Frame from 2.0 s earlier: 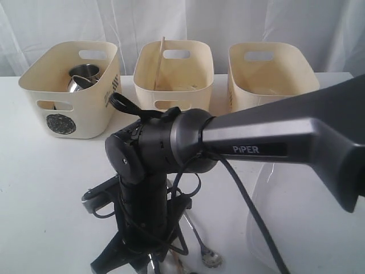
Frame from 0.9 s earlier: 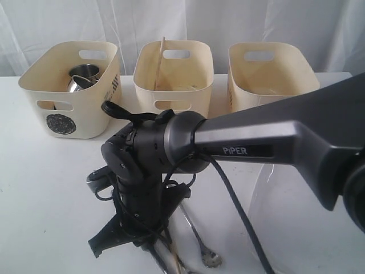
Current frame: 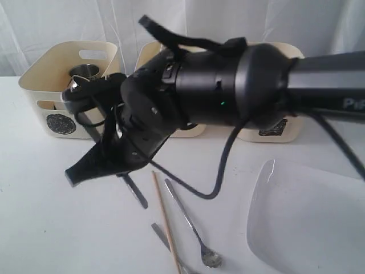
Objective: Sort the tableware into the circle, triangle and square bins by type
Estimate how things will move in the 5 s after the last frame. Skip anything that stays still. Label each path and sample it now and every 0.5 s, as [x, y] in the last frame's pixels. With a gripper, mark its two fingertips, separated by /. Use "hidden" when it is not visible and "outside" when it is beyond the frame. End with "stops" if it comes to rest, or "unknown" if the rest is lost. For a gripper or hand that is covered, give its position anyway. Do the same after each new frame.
metal knife: [115, 166] [156, 43] [171, 27] [172, 71] [167, 78] [167, 78] [167, 78] [167, 78] [167, 78] hidden [167, 78]
long metal spoon: [194, 227] [194, 227] [194, 227] [194, 227] [194, 227] [194, 227] [194, 227] [193, 227] [192, 227] [151, 138] [145, 41]
wooden chopstick: [167, 224] [167, 224] [167, 224] [167, 224] [167, 224] [167, 224] [167, 224] [165, 225] [159, 226] [111, 241] [71, 253]
robot's right gripper: [113, 169]/[120, 165] [152, 46]/[159, 46] [169, 24]/[174, 24] [170, 56]/[182, 55] [212, 57]/[213, 57] [189, 206]/[189, 206] [174, 228]/[192, 216] [182, 236]/[198, 223] [189, 236]/[198, 228] [166, 168]/[169, 166] [136, 40]/[139, 39]

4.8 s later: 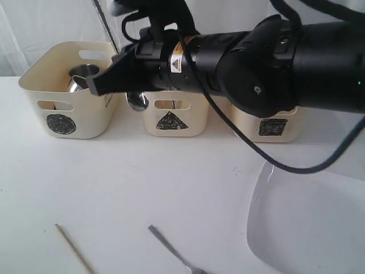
metal knife: [167, 78] [167, 78] [167, 78] [169, 92] [171, 103] stops
long metal spoon: [117, 54] [188, 23] hidden hidden hidden hidden hidden hidden hidden hidden hidden
wooden chopstick: [76, 252] [63, 255] [65, 254] [66, 254] [67, 254] hidden hidden hidden hidden hidden hidden
robot's right gripper: [117, 60]/[120, 59] [185, 16]/[188, 17] [164, 29]/[174, 26] [167, 41]/[180, 37] [123, 131]/[123, 131] outside/[77, 270] outside/[72, 264] outside [90, 242]/[93, 237] [146, 7]/[150, 6] [194, 30]/[197, 30]

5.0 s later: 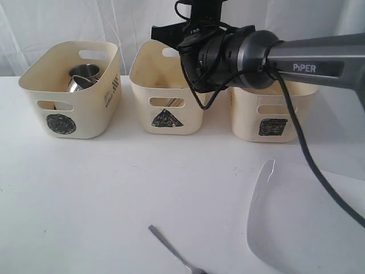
wooden chopstick: hidden [195, 71] [186, 85] [177, 98] stops
metal fork: [179, 256] [179, 256] [179, 256] [179, 256] [179, 256] [179, 256] [179, 256] [178, 255] [172, 252] [167, 248] [147, 166]
robot's right gripper: [194, 30]/[197, 30] [197, 36]/[201, 37] [178, 36]/[201, 37] [182, 1]/[182, 1] [292, 82]/[292, 82] [190, 227]/[190, 227] outside/[197, 253] outside/[217, 258] outside [167, 272]/[181, 257] [146, 210]/[161, 197]

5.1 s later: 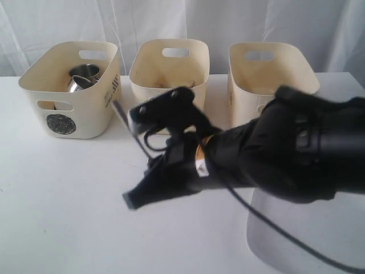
metal fork: [143, 146] [161, 11] [168, 26] [167, 49] [175, 96] stops
robot's right gripper: [147, 178]/[163, 169] [153, 32]/[170, 31] [159, 44]/[171, 44] [158, 49]/[172, 48] [175, 44]/[191, 42] [276, 73]/[276, 73] [350, 118]/[350, 118] [347, 80]/[347, 80] outside outside outside

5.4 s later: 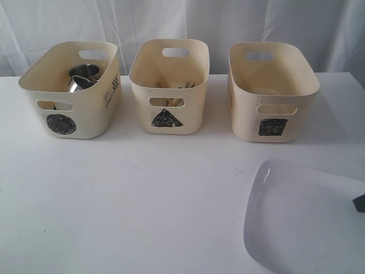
white square plate: [312, 221] [300, 223] [288, 224] [282, 223] [281, 225] [273, 223] [263, 196] [275, 131] [287, 66] [299, 14] [302, 18]
robot's right gripper: [353, 208]/outside [345, 212]/[358, 207] [324, 196]/[327, 196] [322, 180]/[323, 180] [323, 185]/[325, 185] [313, 180]/[314, 181] [312, 165]/[313, 166] [296, 149]/[297, 151] [337, 22]/[338, 25] outside outside

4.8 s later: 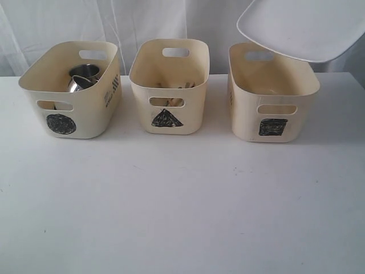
white square plate: [306, 13] [297, 27] [285, 52] [279, 54] [273, 56] [268, 58] stops
cream bin with square mark: [272, 92] [272, 92] [270, 91] [267, 90] [265, 89] [262, 88] stops
robot's right gripper: outside outside [328, 13]/[330, 13] [315, 16]/[317, 16] [303, 19]/[305, 19] [295, 30]/[300, 29] [288, 36]/[301, 34] outside outside stops

